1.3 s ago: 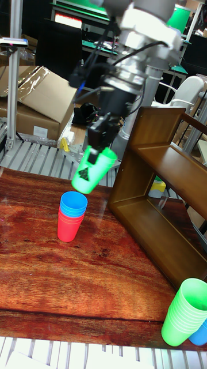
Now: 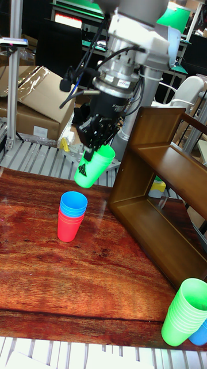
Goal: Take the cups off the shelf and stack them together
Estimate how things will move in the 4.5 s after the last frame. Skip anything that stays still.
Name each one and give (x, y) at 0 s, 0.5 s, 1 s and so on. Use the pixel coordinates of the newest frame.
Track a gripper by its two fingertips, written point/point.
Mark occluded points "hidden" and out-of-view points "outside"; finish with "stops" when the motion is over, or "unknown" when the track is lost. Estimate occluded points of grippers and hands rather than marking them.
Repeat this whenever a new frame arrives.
green cup with black triangle label: (94, 165) (90, 170) (85, 177) (81, 183) (78, 189) (76, 196) (73, 202) stops
brown wooden shelf: (168, 193) (168, 193) (168, 193) (168, 193) (168, 193) (168, 193) (168, 193) (168, 193) (163, 191) (158, 189)
black robot gripper: (87, 161)/(90, 159) (83, 166)/(86, 164) (78, 172)/(82, 171) (74, 179)/(77, 177) (75, 180)/(79, 178) (75, 180)/(81, 179) (76, 181)/(82, 180) (83, 173)/(86, 173) (89, 160)/(93, 160) (95, 146)/(99, 146)

